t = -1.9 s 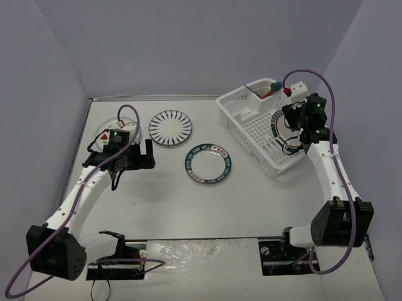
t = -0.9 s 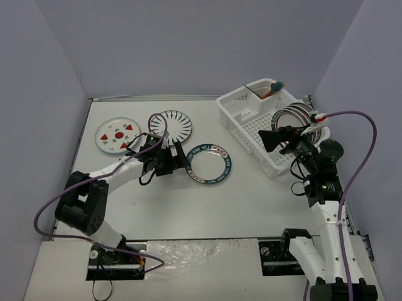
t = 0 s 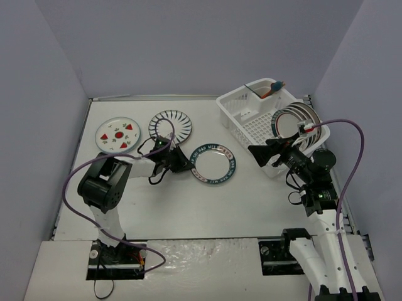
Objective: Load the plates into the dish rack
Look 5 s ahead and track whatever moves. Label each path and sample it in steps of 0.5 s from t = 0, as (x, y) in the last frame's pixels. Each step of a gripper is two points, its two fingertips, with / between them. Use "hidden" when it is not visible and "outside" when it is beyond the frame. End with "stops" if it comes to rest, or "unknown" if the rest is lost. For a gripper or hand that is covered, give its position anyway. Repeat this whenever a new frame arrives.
plate with green lettered rim: (212, 164) (205, 158) (200, 155) (199, 152) (210, 150) (272, 121) (287, 125) (286, 130) (286, 132) stops
robot's left gripper: (194, 167)/(195, 167) (183, 157)/(184, 157) (175, 154)/(176, 154) (175, 153)/(176, 152) (158, 157)/(176, 154) (126, 159)/(150, 158) (120, 164)/(145, 164) (120, 164)/(144, 164) (119, 164)/(143, 164) (120, 165)/(144, 163) (129, 162)/(150, 152)
robot's right gripper: (249, 146)/(266, 140) (228, 152)/(242, 149) (217, 153)/(229, 150) (213, 153)/(216, 152) (226, 142)/(227, 142) (290, 109)/(292, 108) (297, 117)/(298, 116) (292, 124)/(293, 122) (290, 126)/(296, 122) (286, 116)/(310, 108) (263, 122)/(284, 122)

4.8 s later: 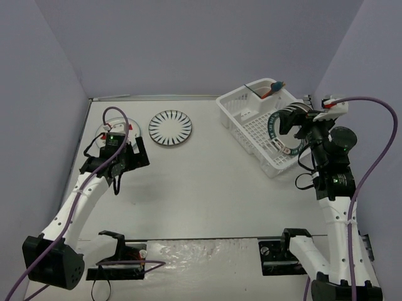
white plate with blue stripes: (170, 127) (170, 127) (170, 127) (171, 127) (173, 134) (177, 159) (179, 168) (181, 171) (183, 170) (184, 169) (186, 168)
white plate with blue stripes: (170, 129) (170, 129) (170, 129) (171, 128) (173, 135) (178, 160) (180, 170) (182, 172) (183, 172) stops
robot's left gripper: (124, 165)/(147, 159) (136, 160)/(155, 148) (148, 149)/(164, 137) (154, 146)/(164, 139) (156, 145)/(158, 144) (156, 171)/(157, 171) (156, 173)/(157, 173) (160, 172)/(161, 171) (161, 177)/(162, 176) (164, 176)/(165, 175) (166, 174)/(167, 173)
robot's right gripper: (280, 111)/(308, 110) (252, 126)/(270, 127) (245, 129)/(262, 130) (242, 133)/(260, 132) (242, 135)/(260, 133) (225, 153)/(241, 151) (195, 169)/(212, 167) (193, 169)/(210, 171) (195, 173)/(211, 180) (192, 173)/(206, 181) (191, 173)/(203, 182)

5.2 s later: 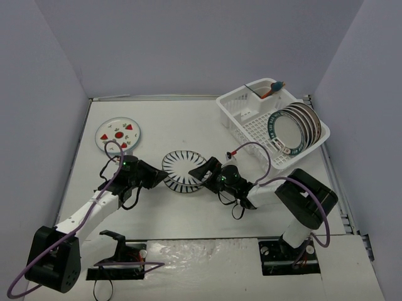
white plate with blue stripes: (186, 168) (185, 168) (182, 167) (192, 158) (236, 125) (278, 124) (284, 130) (284, 130) (282, 133) stops
robot's left gripper: (166, 174)/(167, 173) (166, 177)/(167, 176) (166, 187)/(166, 186) (160, 190)/(172, 178) (137, 169)/(158, 163) (132, 170)/(154, 169) (126, 170)/(149, 169) stops
robot's right gripper: (190, 172)/(200, 181) (191, 173)/(197, 179) (194, 172)/(195, 173) (200, 159)/(202, 159) (265, 117)/(268, 117) (288, 125)/(291, 123) (290, 129)/(293, 127) (290, 126)/(292, 124) (286, 133)/(288, 131) (282, 129)/(292, 125) (282, 121)/(303, 114)

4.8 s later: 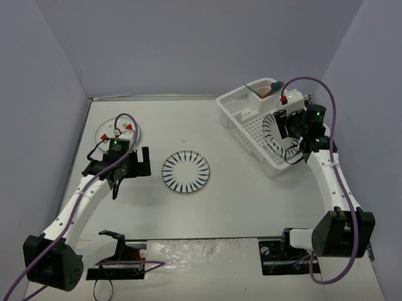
robot's left gripper: (126, 172)/(149, 170) (131, 173)/(154, 170) (151, 180)/(168, 173) (159, 183)/(169, 177) (165, 179)/(171, 176) (168, 180)/(169, 179) (167, 176)/(168, 175) (167, 178)/(168, 177) (168, 182)/(169, 181) (167, 194)/(168, 193) (157, 187)/(170, 175)
robot's right gripper: (282, 125)/(298, 118) (276, 114)/(301, 110) (236, 130)/(253, 126) (206, 162)/(219, 156) (202, 166)/(216, 160) (206, 173)/(221, 174) (208, 178)/(222, 185) (196, 182)/(208, 190) (191, 178)/(197, 186) (195, 186)/(197, 188) (203, 178)/(205, 178)

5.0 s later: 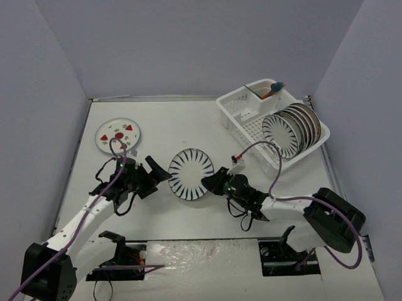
white plate with blue stripes: (191, 174) (258, 105) (268, 122) (272, 132) (275, 136) stops
robot's left gripper: (157, 187)/(170, 175) (126, 172)/(149, 166) (114, 173)/(139, 171) (112, 174)/(137, 171) (112, 174)/(137, 171) (112, 174)/(137, 171) (111, 174)/(136, 172) (111, 174)/(136, 172) (112, 175)/(136, 172) (107, 175)/(128, 163) (102, 163)/(113, 148)
robot's right gripper: (203, 178)/(205, 178) (269, 115)/(272, 114) (281, 122)/(284, 121) (281, 128)/(284, 126) (284, 130)/(286, 128) (283, 135)/(285, 134) (282, 136)/(284, 134) (281, 131)/(286, 128) (278, 125)/(297, 118) (260, 118)/(283, 112) (238, 131)/(256, 124)

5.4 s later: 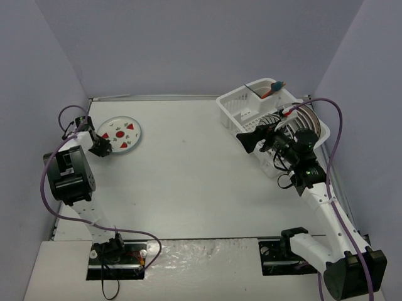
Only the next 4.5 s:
watermelon pattern plate: (119, 134) (146, 132) (180, 162) (186, 167) (182, 167) (178, 168) stops
white plate with light blue rim: (120, 135) (146, 134) (181, 163) (188, 168) stops
robot's left gripper: (109, 153)/(110, 151) (135, 151)/(136, 150) (163, 164)/(164, 164) (161, 165)/(163, 164) (156, 163)/(157, 163) (152, 171)/(154, 170) (146, 175)/(161, 168) (155, 174)/(168, 167) (159, 173)/(165, 169) (160, 168)/(163, 167)
robot's right gripper: (238, 134)/(256, 127) (235, 136)/(252, 128) (231, 145)/(248, 138) (221, 155)/(237, 148) (207, 167)/(222, 160) (196, 172)/(212, 165) stops

